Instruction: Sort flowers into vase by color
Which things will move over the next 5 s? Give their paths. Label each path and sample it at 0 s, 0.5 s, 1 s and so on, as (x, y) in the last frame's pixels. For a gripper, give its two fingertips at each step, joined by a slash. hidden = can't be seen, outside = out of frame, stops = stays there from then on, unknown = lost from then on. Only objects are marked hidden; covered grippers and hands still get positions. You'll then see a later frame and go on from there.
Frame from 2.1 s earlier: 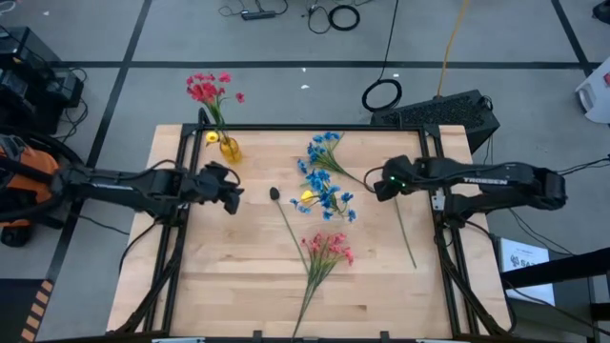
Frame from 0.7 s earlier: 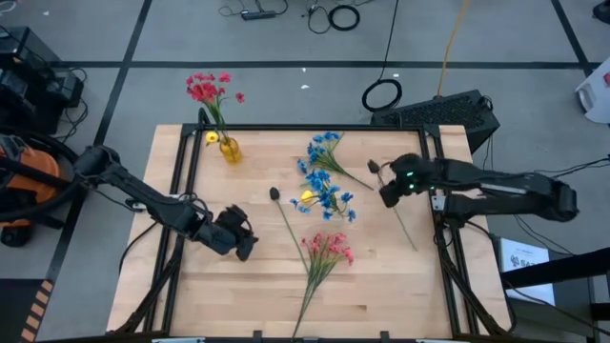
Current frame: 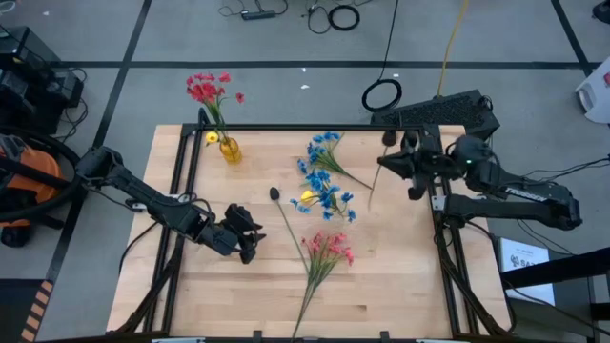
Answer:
black tulip: (379, 170) (363, 166) (359, 176) (349, 187) (342, 197) (340, 190) stops
robot's left gripper: (263, 228)/(266, 236) (263, 226)/(267, 234) (263, 226)/(267, 234) (264, 223)/(267, 231) (264, 223)/(268, 231) (265, 224)/(269, 231) (267, 220)/(271, 228) (269, 219)/(273, 227) (269, 219)/(273, 226) (268, 218)/(272, 226) (269, 210)/(274, 217)
robot's right gripper: (377, 160)/(377, 160) (362, 157)/(362, 157) (358, 170)/(358, 170) (347, 182)/(347, 182) (338, 197)/(337, 195) (347, 198)/(346, 189) (359, 191)/(359, 182) (374, 182)/(375, 179) (382, 182)/(382, 182) (375, 179)/(375, 179) (364, 168)/(364, 168)

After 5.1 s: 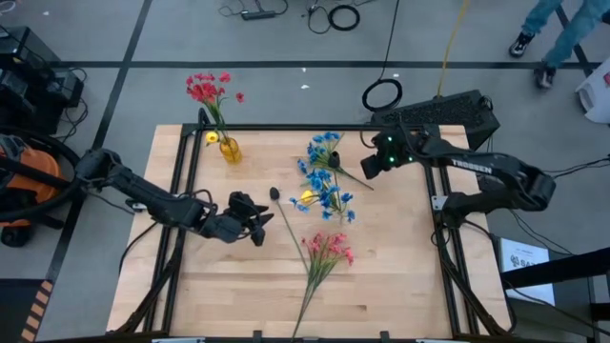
black tulip: (290, 231) (290, 231) (290, 231) (290, 231) (290, 231) (290, 231) (280, 226) (263, 219) (247, 212) (260, 204) (283, 199)
robot's left gripper: (269, 208)/(274, 215) (274, 200)/(279, 206) (288, 202)/(293, 206) (278, 205)/(286, 207) (280, 213)/(288, 212) (277, 214)/(285, 213) (275, 213)/(279, 213) (256, 207)/(257, 207) (246, 191)/(247, 191) (255, 181)/(255, 181) (288, 192)/(289, 192)
robot's right gripper: (363, 166)/(363, 166) (365, 169)/(365, 169) (366, 168)/(366, 168) (370, 172)/(370, 172) (372, 175)/(372, 175) (373, 175)/(373, 175) (378, 180)/(378, 180) (390, 193)/(390, 193) (398, 210)/(398, 210) (394, 212)/(394, 212) (392, 209)/(392, 209)

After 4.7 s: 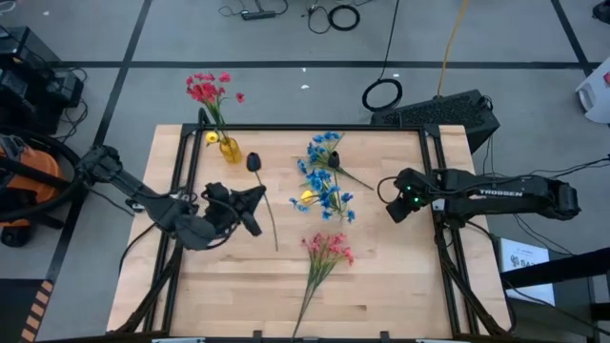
black tulip: (266, 201) (294, 198) (322, 195) (344, 193) (346, 198) (348, 202) (345, 202) (341, 201) (344, 201) (354, 206) (358, 213)
robot's left gripper: (264, 186)/(265, 186) (307, 190)/(307, 191) (346, 183)/(346, 184) (349, 184)/(349, 185) (353, 190)/(353, 190) (350, 187)/(353, 193) (344, 187)/(347, 195) (332, 182)/(335, 191) (335, 178)/(338, 185) (333, 179)/(336, 187) (308, 174)/(311, 183)
robot's right gripper: (394, 210)/(394, 210) (391, 209)/(391, 209) (388, 208)/(388, 208) (388, 211)/(388, 211) (382, 213)/(382, 213) (383, 217)/(383, 217) (397, 220)/(397, 220) (393, 219)/(393, 219) (389, 218)/(389, 218) (389, 218)/(389, 218) (391, 225)/(391, 225)

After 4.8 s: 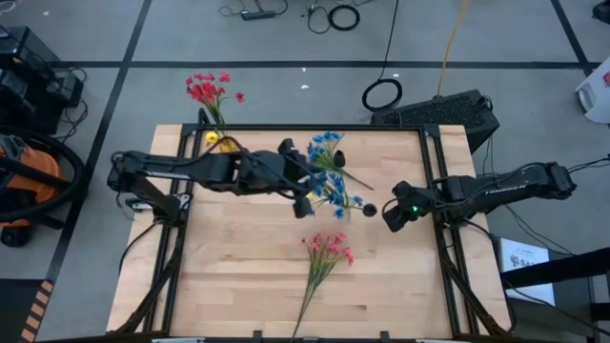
pink flower bunch: (320, 278) (320, 278) (320, 278) (320, 278) (320, 278) (319, 278) (317, 279) (313, 280) (306, 254) (310, 259) (314, 264)
robot's left gripper: (323, 169)/(326, 178) (283, 178)/(286, 186) (256, 194)/(256, 201) (255, 201)/(255, 208) stops
robot's right gripper: (390, 219)/(390, 219) (387, 237)/(387, 237) (362, 265)/(362, 265) (332, 292)/(333, 292) (320, 285)/(327, 285) (317, 277)/(325, 278) (312, 282)/(320, 284) (313, 282)/(317, 282) (311, 251)/(311, 251) (319, 266)/(320, 266) (320, 274)/(327, 269)

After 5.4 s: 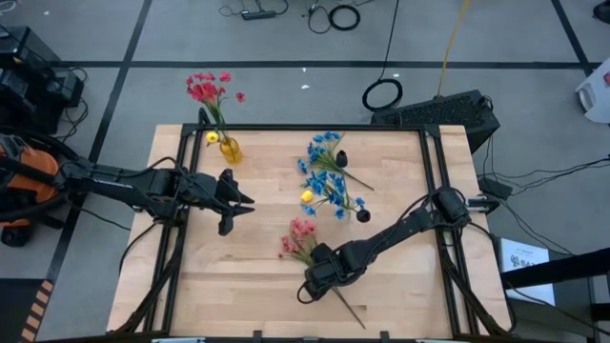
pink flower bunch: (317, 268) (319, 269) (326, 268) (334, 248) (349, 221) (376, 185) (315, 164) (274, 169) stops
robot's left gripper: (254, 202)/(254, 209) (254, 202)/(254, 209) (254, 202)/(254, 209) (254, 202)/(254, 209) (261, 202)/(261, 209) (257, 203)/(256, 211) (264, 199)/(263, 209) (275, 209)/(274, 219) (275, 213)/(273, 222) (281, 215)/(280, 225) (281, 216)/(281, 218)
robot's right gripper: (322, 282)/(330, 275) (333, 289)/(339, 284) (340, 284)/(340, 284) (345, 271)/(345, 271) (362, 255)/(362, 255) (366, 229)/(366, 229) (303, 213)/(303, 213) (274, 210)/(274, 210) stops

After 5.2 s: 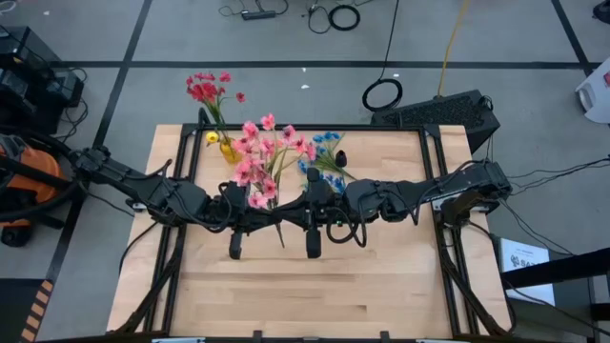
pink flower bunch: (273, 171) (244, 146) (197, 103) (137, 67) (159, 56) (183, 49) (195, 58) (201, 78) (195, 74) (186, 74) (176, 78)
robot's left gripper: (281, 217)/(281, 218) (269, 196)/(269, 196) (231, 150)/(231, 150) (192, 108)/(192, 108) (191, 94)/(191, 94) (216, 86)/(216, 86) (218, 96)/(218, 96) (220, 108)/(220, 108) (218, 107)/(218, 107) (215, 104)/(215, 104) (213, 120)/(213, 120)
robot's right gripper: (274, 212)/(274, 211) (318, 192)/(318, 183) (381, 184)/(383, 181) (381, 204)/(381, 203) (369, 206)/(369, 206) (366, 210)/(366, 210) (372, 213)/(372, 213) stops

